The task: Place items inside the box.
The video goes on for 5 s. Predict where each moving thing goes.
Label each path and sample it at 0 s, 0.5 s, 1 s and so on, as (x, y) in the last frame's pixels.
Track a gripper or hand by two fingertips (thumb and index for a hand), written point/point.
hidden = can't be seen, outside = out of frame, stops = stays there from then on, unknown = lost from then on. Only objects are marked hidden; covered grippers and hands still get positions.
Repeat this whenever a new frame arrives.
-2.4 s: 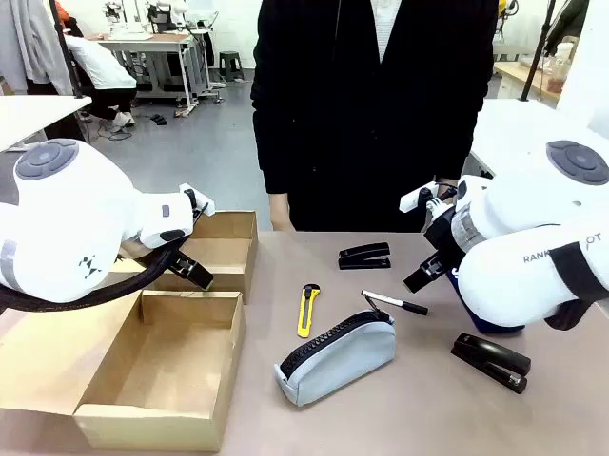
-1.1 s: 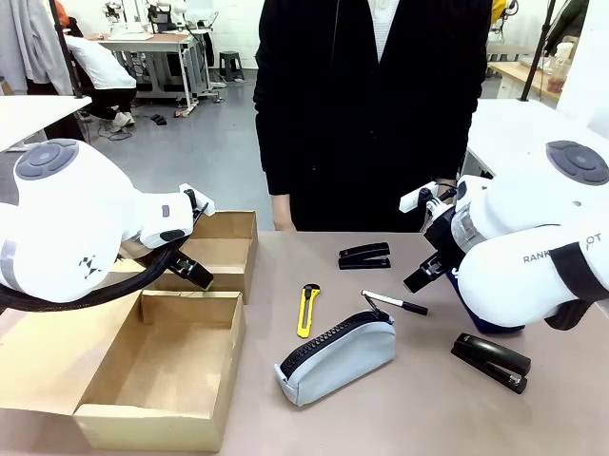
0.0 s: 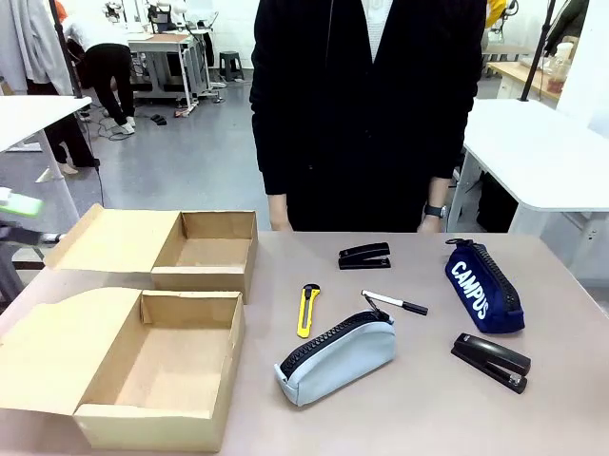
black stapler: (491, 362) (491, 362) (491, 362) (491, 362) (488, 359) (460, 340) (379, 294) (297, 249) (216, 224) (198, 248) (199, 253)
hand on the left: (291, 234)/(283, 243) (290, 234)/(282, 243) (290, 234)/(282, 243) (288, 232)/(280, 242) (284, 230)/(275, 238) (280, 227)/(269, 234) (267, 222)/(251, 231) (255, 216)/(233, 228) (229, 223)/(204, 235) (209, 250)/(185, 256) (224, 223)/(195, 229)
hand on the right: (419, 234)/(426, 243) (417, 234)/(424, 243) (411, 232)/(419, 241) (446, 247)/(456, 272) (458, 349)/(513, 382) (460, 341)/(490, 374) (417, 290)/(435, 319) (374, 239)/(381, 264) (360, 203)/(362, 221) (388, 226)/(396, 234) (389, 234)/(398, 243)
robot's left gripper: outside/(7, 236) outside outside stops
robot's right gripper: outside outside outside outside outside outside outside (538, 252)/(504, 245) (529, 259)/(487, 266) (504, 268)/(464, 269) (483, 284)/(460, 283)

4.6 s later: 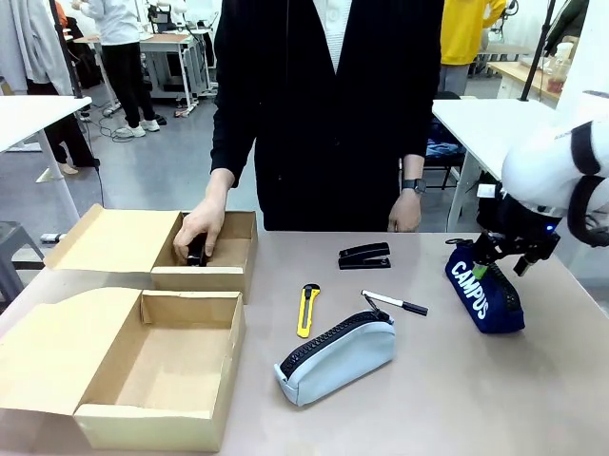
navy CAMPUS pencil case: (484, 287) (484, 287) (484, 287) (489, 288) (533, 298) (567, 300) (577, 293) (588, 287) (585, 285) (509, 273) (352, 277)
yellow utility knife: (307, 310) (307, 310) (307, 310) (307, 310) (307, 310) (307, 310) (307, 310) (307, 310) (281, 259) (226, 221) (185, 245)
hand on the left: (208, 254)/(184, 259) (228, 216)/(198, 221) (260, 221)/(245, 228) (252, 231)/(241, 239) (251, 234)/(241, 243) (265, 247)/(255, 260) (286, 270)/(276, 289) (307, 293)/(296, 317) (291, 252)/(279, 272) (237, 214)/(226, 227) (194, 234)/(185, 246)
robot's right gripper: (500, 271)/(460, 272) (477, 285)/(465, 284) (471, 285)/(469, 285) (472, 286)/(468, 286) (515, 289)/(511, 289) (532, 299)/(528, 298) (415, 257)/(410, 256) (487, 249)/(482, 248) (583, 281)/(578, 279) (518, 263)/(513, 262) (272, 270)/(267, 269)

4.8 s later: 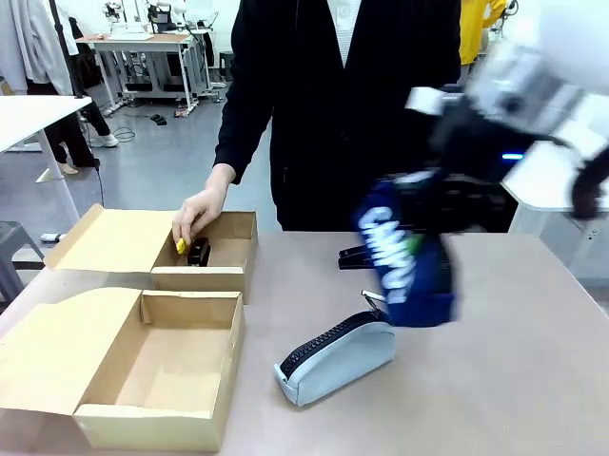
navy CAMPUS pencil case: (406, 255) (271, 310) (217, 312) (163, 314) (167, 334) (172, 353) (176, 360) (180, 358) stops
yellow utility knife: (185, 238) (185, 256) hidden hidden hidden hidden hidden hidden hidden hidden hidden
white marker with black cap: (395, 302) (395, 302) (395, 302) (395, 302) (395, 302) (395, 302) (395, 302) (395, 302) (395, 302) (378, 298) (350, 290)
hand on the left: (193, 234)/(187, 244) (195, 236)/(182, 250) outside outside outside outside outside outside (280, 233)/(269, 241) (280, 229)/(270, 238) (281, 224)/(270, 231)
hand on the right: outside outside outside (383, 233)/(392, 243) outside outside outside outside (395, 290)/(394, 315) (395, 284)/(395, 308) (395, 275)/(396, 296)
robot's right gripper: (370, 247)/(364, 246) (248, 291)/(242, 291) (231, 292)/(225, 292) (151, 287)/(145, 286) (139, 322)/(133, 322) (149, 342)/(144, 342) (174, 353)/(139, 350) (183, 349)/(129, 345) (180, 341)/(122, 338) (176, 336)/(98, 349) (187, 338)/(109, 355)

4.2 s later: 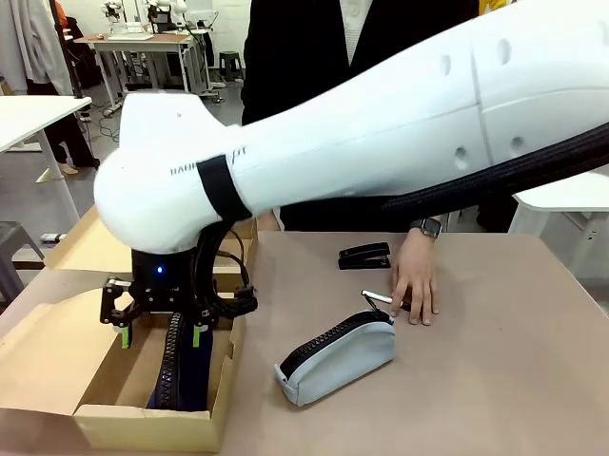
white marker with black cap: (395, 302) (367, 295) (339, 288) (311, 280) (283, 273) (255, 266) (226, 258) stops
hand on the left: (280, 233)/(269, 241) (280, 227)/(270, 235) (281, 221)/(271, 229) (282, 216)/(271, 222) (282, 210)/(272, 216) (283, 204)/(272, 210) (284, 199)/(273, 203) (252, 234)/(243, 242) outside outside (288, 227)/(280, 235)
hand on the right: (395, 290)/(394, 315) (395, 280)/(396, 304) (395, 271)/(397, 292) (395, 262)/(399, 280) (395, 252)/(400, 268) (395, 243)/(402, 256) (395, 234)/(403, 244) (386, 235)/(395, 245) (393, 237)/(401, 246) (397, 236)/(405, 246) (400, 235)/(409, 245)
robot's right gripper: (174, 335)/(110, 335) (180, 335)/(101, 351) (194, 338)/(114, 359) (311, 303)/(234, 290) (388, 322)/(333, 276) (388, 322)/(333, 276) (388, 322)/(333, 276) (430, 313)/(393, 259) (485, 288)/(461, 234) (524, 280)/(511, 226) (524, 278)/(511, 224)

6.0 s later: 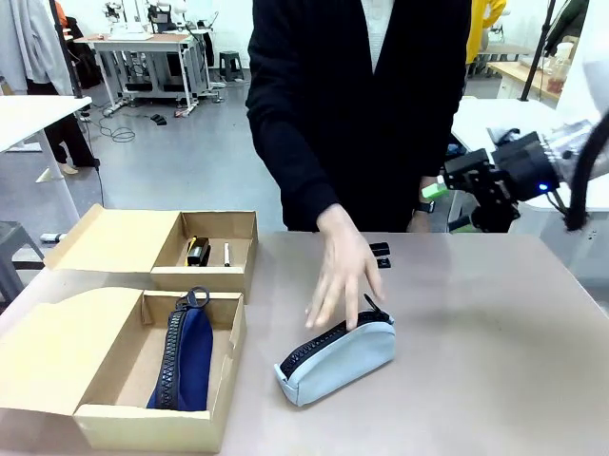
light blue pencil case: (337, 356) (336, 358) (297, 253) (204, 214) (215, 243) (222, 250) stops
hand on the left: (350, 328)/(321, 324) (337, 374)/(300, 366) (298, 234)/(274, 261) (209, 194)/(181, 192) (227, 221)/(201, 229) (224, 244)/(200, 260) (223, 259)/(197, 267) (237, 218)/(224, 231) (275, 230)/(265, 238) outside outside
hand on the right: (407, 234)/(416, 243) (406, 232)/(414, 241) (406, 234)/(414, 243) (407, 235)/(415, 245) (417, 225)/(424, 238) outside (401, 235)/(409, 244) (398, 235)/(407, 244) (392, 235)/(400, 244) stops
robot's right gripper: (431, 227)/(407, 195) (581, 260)/(562, 226) (564, 261)/(544, 229) (504, 240)/(482, 225) (406, 230)/(390, 231) (393, 232)/(382, 241) (354, 226)/(351, 248) (349, 234)/(350, 259) (352, 250)/(352, 263) (352, 256)/(353, 265) (354, 260)/(354, 267)

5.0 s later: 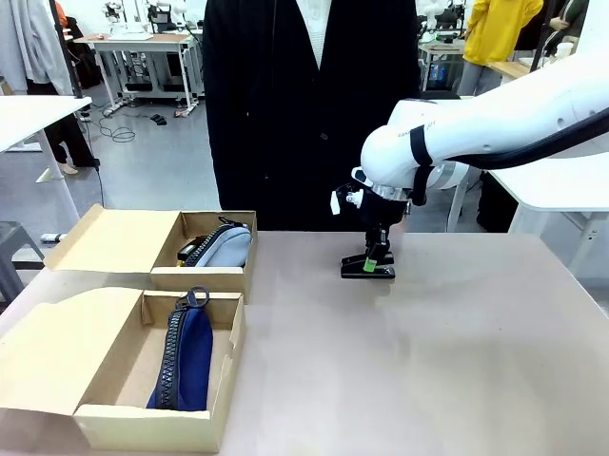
black stapler: (368, 266) (406, 268) (425, 285) (399, 283) (392, 284) (452, 328) (464, 340) (438, 324) (412, 309) (403, 305) (310, 274)
cardboard box with hinged lid: (164, 251) (164, 251) (164, 251) (164, 251) (164, 252) (189, 245) (202, 245) (203, 248) (203, 252) stops
hand on the left: outside outside (269, 237)/(261, 247) (214, 214)/(209, 226) (156, 182)/(156, 203) (181, 175)/(186, 178) (209, 182)/(212, 177) (228, 195)/(225, 194) (247, 207)/(238, 211) (254, 210)/(243, 218) (253, 209)/(243, 218)
hand on the right: (389, 236)/(398, 245) (388, 234)/(396, 244) (373, 224)/(379, 235) (253, 208)/(246, 226) (126, 224)/(117, 259) (164, 206)/(143, 248) (201, 206)/(181, 242) (216, 226)/(209, 250) (232, 246)/(238, 259) (236, 244)/(243, 255) (236, 243)/(245, 248)
robot's right gripper: (354, 260)/(354, 267) (382, 249)/(375, 252) (417, 283)/(409, 286) (388, 280)/(380, 281) (361, 271)/(345, 270) (457, 341)/(437, 330) (433, 337)/(418, 329) (413, 319)/(392, 310) (365, 293)/(343, 291) (390, 297)/(367, 293) (298, 261)/(275, 257)

